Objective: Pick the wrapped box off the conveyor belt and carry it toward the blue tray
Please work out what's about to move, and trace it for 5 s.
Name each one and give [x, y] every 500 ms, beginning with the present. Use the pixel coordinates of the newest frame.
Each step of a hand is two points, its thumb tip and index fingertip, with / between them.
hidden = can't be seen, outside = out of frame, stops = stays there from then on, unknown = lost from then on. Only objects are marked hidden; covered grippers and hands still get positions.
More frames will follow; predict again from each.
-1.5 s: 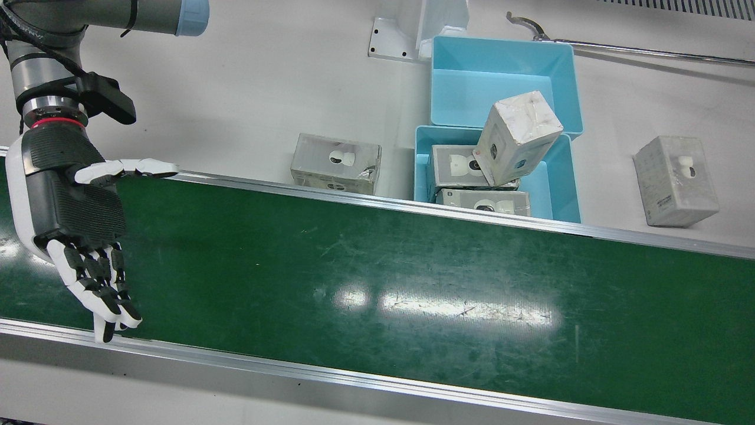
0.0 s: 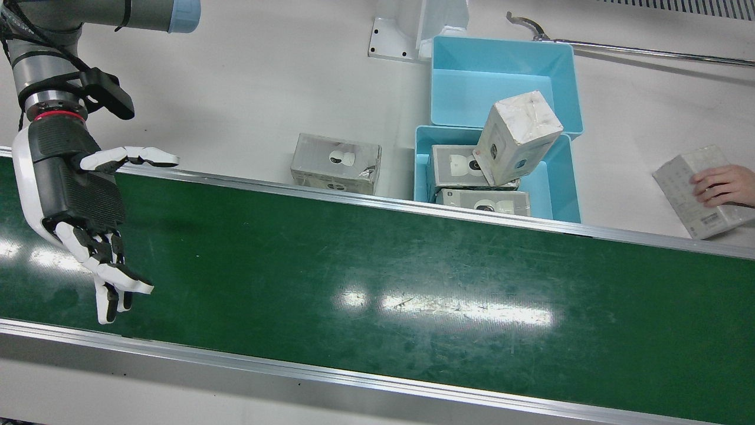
plastic-wrapped grey box: [705, 192] hidden hidden hidden hidden hidden hidden hidden [751, 315] [748, 309] [740, 304]
five-fingered robot hand: [178, 161]/[152, 288] [178, 158]/[153, 283] [177, 155]/[154, 278] [177, 152]/[155, 274] [179, 151]/[156, 273] [181, 150]/[157, 273] [182, 150]/[158, 273] stops

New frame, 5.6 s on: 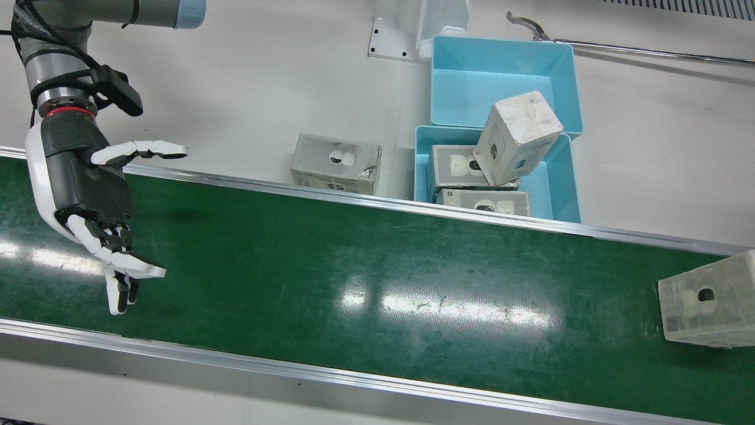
plastic-wrapped grey box: [727, 300] [708, 296] [689, 292] [671, 289] [652, 286] [631, 283] [607, 279] [583, 276] [558, 272] [534, 269] [510, 266]
five-fingered robot hand: [188, 151]/[165, 273] [189, 152]/[167, 270] [187, 151]/[165, 268] [181, 146]/[158, 267] [174, 142]/[152, 267] [173, 131]/[149, 270] [179, 129]/[156, 272] [189, 137]/[171, 272] [199, 144]/[187, 272] [215, 149]/[203, 275] [230, 154]/[220, 278]

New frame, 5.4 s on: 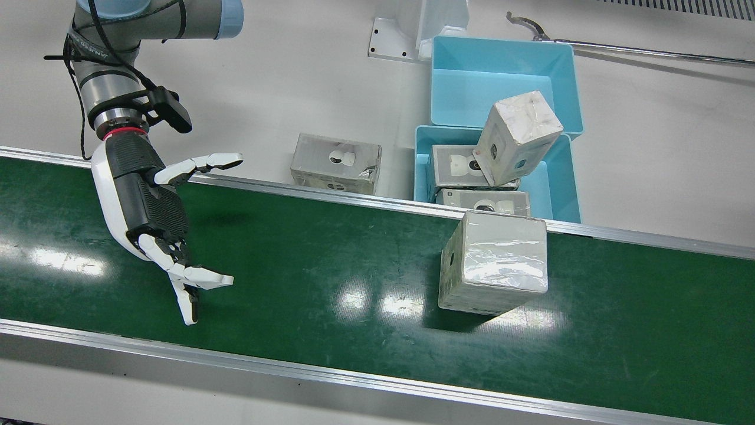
plastic-wrapped grey box: [492, 263] [467, 260] [443, 256] [418, 253] [395, 250] [369, 247] [341, 243] [316, 239] [294, 236] [301, 232] [311, 199]
five-fingered robot hand: [242, 158]/[232, 280] [241, 163]/[231, 281] [240, 167]/[229, 282] [233, 180]/[223, 276] [215, 210]/[210, 254] [215, 211]/[209, 256] [232, 189]/[217, 278] [248, 175]/[230, 292] [266, 180]/[253, 291] [286, 181]/[292, 275] [294, 154]/[317, 236]

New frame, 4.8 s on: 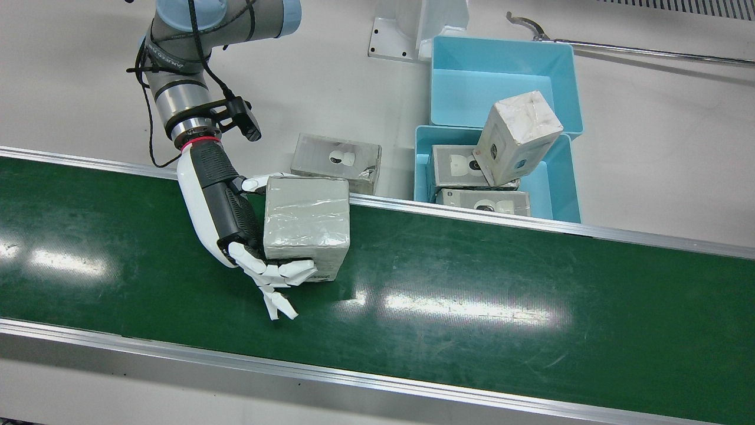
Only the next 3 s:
plastic-wrapped grey box: [307, 229] [316, 163] [359, 127] [426, 114] [445, 126] [447, 147] [450, 167]
five-fingered robot hand: [297, 181]/[314, 266] [290, 123]/[321, 200] [330, 90]/[363, 163] [404, 76]/[430, 148] [439, 69]/[463, 148] [462, 65]/[483, 154] [485, 62]/[504, 160]

